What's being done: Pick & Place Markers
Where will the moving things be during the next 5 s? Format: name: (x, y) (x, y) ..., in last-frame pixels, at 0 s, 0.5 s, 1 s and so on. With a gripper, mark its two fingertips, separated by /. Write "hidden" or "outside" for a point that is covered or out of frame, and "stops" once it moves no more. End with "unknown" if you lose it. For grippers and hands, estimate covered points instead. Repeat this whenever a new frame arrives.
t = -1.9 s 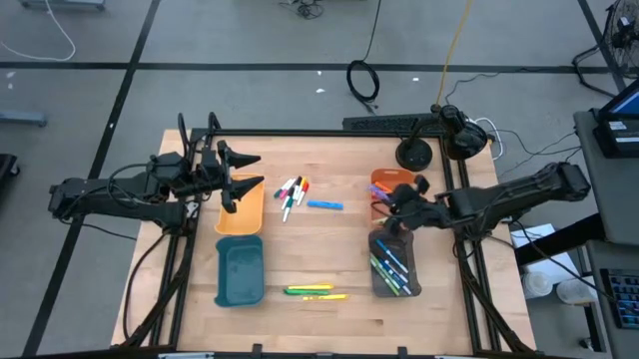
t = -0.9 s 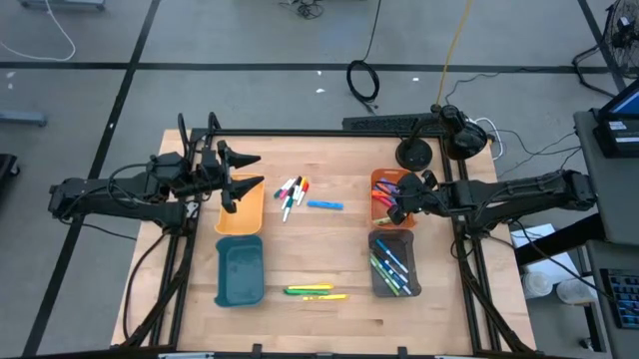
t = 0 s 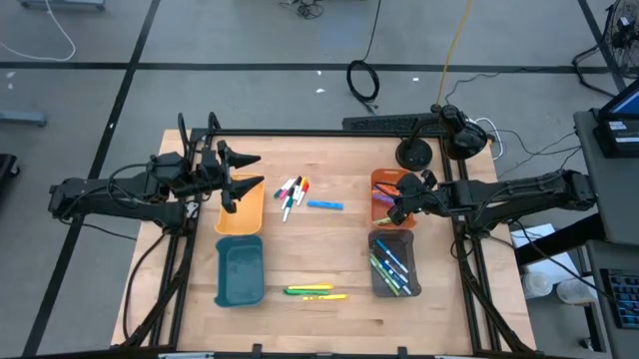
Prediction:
purple marker: (388, 200) (388, 212) stops
robot's right gripper: (390, 192)/(396, 186) (390, 192)/(396, 185) (388, 192)/(394, 184) (378, 191)/(383, 182) (367, 211)/(368, 201) (366, 214)/(367, 203) (366, 214)/(367, 203) (366, 214)/(367, 204) (351, 212)/(353, 202) (323, 206)/(324, 196) (323, 207)/(325, 198)

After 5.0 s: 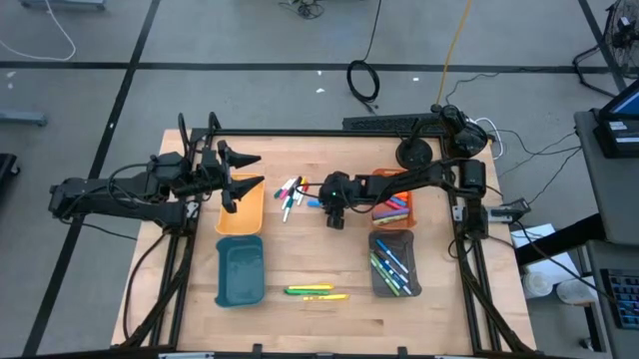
blue marker: (324, 204) (324, 207) (323, 224) (323, 236) (352, 213) (379, 193) (395, 187) (395, 186) (395, 189) (392, 202) (390, 207)
robot's right gripper: (323, 207)/(325, 198) (326, 215)/(327, 207) (325, 227)/(326, 224) (323, 236)/(323, 233) (344, 236)/(344, 232) (383, 196)/(385, 193) (397, 191)/(400, 188) (395, 190)/(399, 187) stops

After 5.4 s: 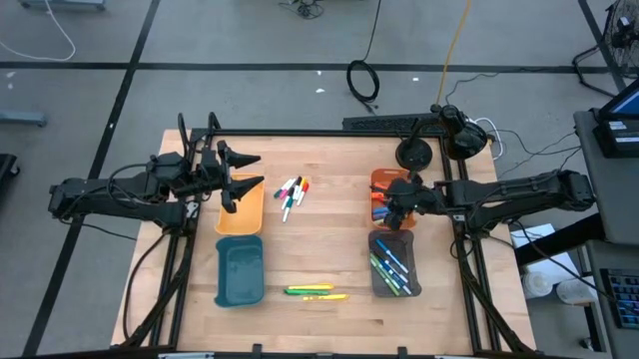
robot's left gripper: (261, 157)/(264, 176) (261, 157)/(264, 176) (261, 157)/(264, 176) (261, 157)/(264, 176) (261, 157)/(264, 176) (261, 157)/(264, 176) (261, 157)/(264, 176) (261, 157)/(264, 176) (261, 157)/(264, 176) (295, 192)/(295, 206) (337, 270)/(328, 292)
robot's right gripper: (382, 197)/(385, 192) (365, 223)/(364, 217) (380, 225)/(379, 220) (406, 213)/(405, 210) (409, 210)/(409, 210) (403, 214)/(403, 214) (402, 208)/(402, 208) stops

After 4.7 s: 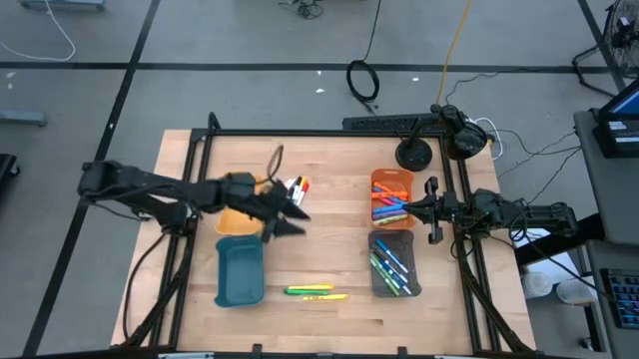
robot's left gripper: (309, 219)/(305, 232) (327, 267)/(327, 290) (317, 280)/(318, 300) (320, 287)/(319, 307) (323, 300)/(320, 320) (327, 295)/(322, 314) (321, 280)/(318, 299) (330, 283)/(325, 302) (326, 294)/(324, 302) (325, 296)/(325, 298) (324, 292)/(324, 293)

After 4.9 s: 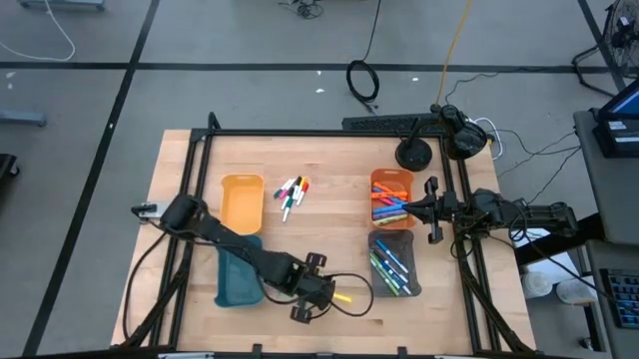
robot's left gripper: (323, 291)/(323, 292) (308, 282)/(308, 282) (337, 282)/(335, 292) (339, 289)/(334, 299) (334, 289)/(329, 297) (334, 289)/(331, 298) (341, 289)/(337, 297) (345, 294)/(341, 301) (341, 297)/(340, 299) (335, 289)/(334, 291) (304, 277)/(303, 280)

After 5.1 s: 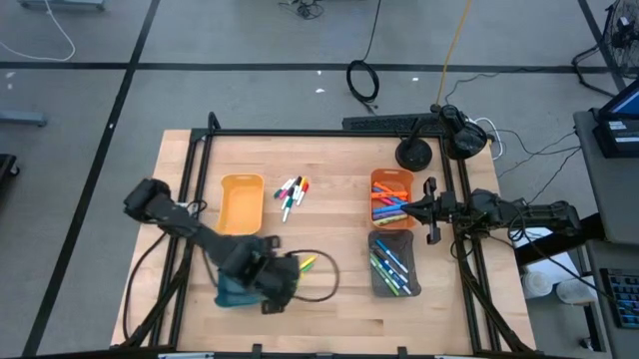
robot's left gripper: (290, 275)/(290, 277) (245, 266)/(247, 268) (233, 268)/(237, 270) (235, 265)/(239, 267) (235, 258)/(244, 267) (274, 252)/(280, 262) (288, 249)/(294, 259) (293, 263)/(297, 273) (302, 268)/(304, 276) (305, 274)/(307, 281) (293, 262)/(298, 274)

